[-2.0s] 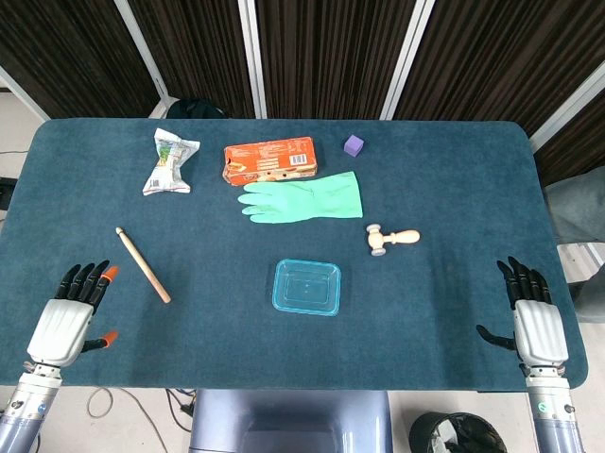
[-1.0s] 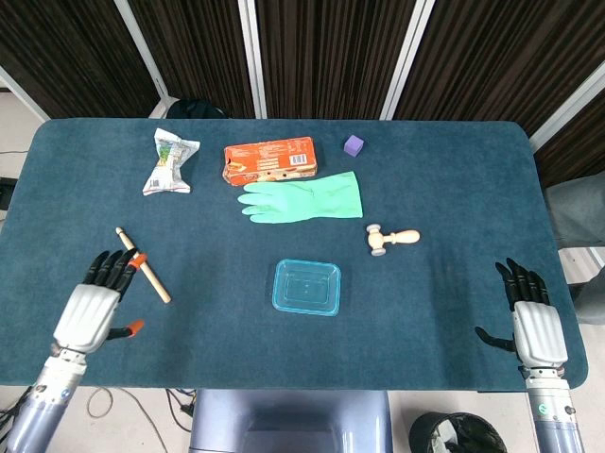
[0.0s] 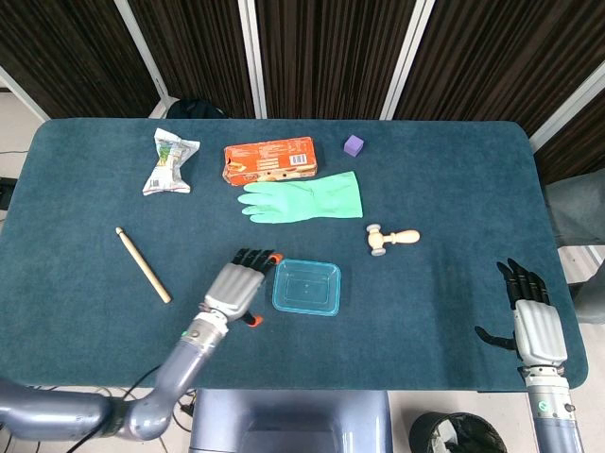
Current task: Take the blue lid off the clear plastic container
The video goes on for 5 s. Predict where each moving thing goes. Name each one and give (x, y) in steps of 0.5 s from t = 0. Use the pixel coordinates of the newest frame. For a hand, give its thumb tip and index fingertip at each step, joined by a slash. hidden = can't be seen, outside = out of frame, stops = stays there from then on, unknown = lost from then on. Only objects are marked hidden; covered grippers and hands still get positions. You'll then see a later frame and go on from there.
blue plastic lid: (306, 287) (306, 287) (306, 287) (311, 289) (312, 290) (313, 291) (314, 292) (315, 293) stops
clear plastic container: (306, 288) (306, 288) (306, 288) (311, 290) (312, 291) (313, 292) (314, 293) (315, 294) stops
left robot hand: (260, 319)/(281, 256) (287, 320)/(304, 256) (296, 315)/(308, 253) (300, 316)/(318, 254) (296, 315)/(323, 256) (296, 316)/(324, 257) (297, 316)/(325, 257) (298, 316)/(325, 258) (300, 319)/(328, 261) stops
right robot hand: (475, 327)/(498, 262) (475, 327)/(498, 261) (475, 327)/(500, 262) (474, 325)/(497, 260) (454, 322)/(473, 255) (404, 326)/(413, 259) (358, 333)/(364, 268) (342, 332)/(349, 268) (334, 331)/(344, 267) stops

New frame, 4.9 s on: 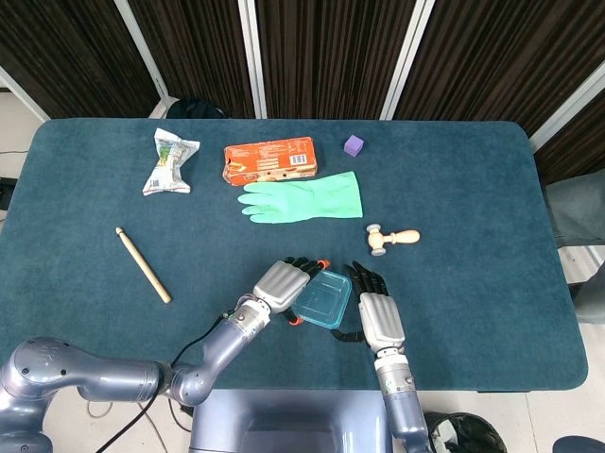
left robot hand: (300, 321)/(328, 263) (299, 321)/(328, 264) (299, 322)/(327, 266) (297, 321)/(326, 265) (298, 319)/(326, 264) (300, 321)/(327, 266) (305, 330)/(334, 276) (307, 324)/(334, 268) (303, 321)/(331, 262) (300, 319)/(329, 261) (298, 316)/(327, 257)
right robot hand: (331, 330)/(344, 265) (330, 330)/(343, 265) (329, 329)/(343, 264) (326, 326)/(341, 260) (325, 325)/(341, 258) (323, 322)/(339, 254) (324, 319)/(341, 246) (334, 321)/(347, 249) (334, 319)/(340, 260) (336, 317)/(340, 262) (338, 310)/(337, 274)

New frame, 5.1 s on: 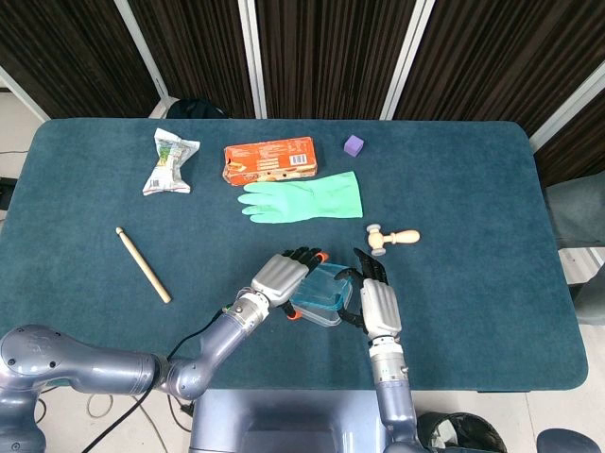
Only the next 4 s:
blue plastic lid: (319, 285) (320, 283) (326, 294) (330, 293) (342, 273) (377, 254) (429, 261) (446, 248) (448, 244)
clear plastic container: (317, 295) (318, 296) (316, 303) stops
left robot hand: (298, 315)/(326, 256) (300, 317)/(327, 258) (309, 309)/(337, 247) (314, 304)/(343, 241) (315, 298)/(342, 232) (302, 291)/(323, 222) (268, 284)/(283, 212) (233, 290)/(246, 216) (174, 327)/(184, 256)
right robot hand: (338, 308)/(336, 277) (338, 303)/(335, 285) (343, 294)/(343, 278) (347, 284)/(350, 270) (362, 264)/(366, 250) (400, 248)/(402, 234) (450, 261)/(447, 243) (462, 269)/(477, 230) (472, 311)/(488, 251)

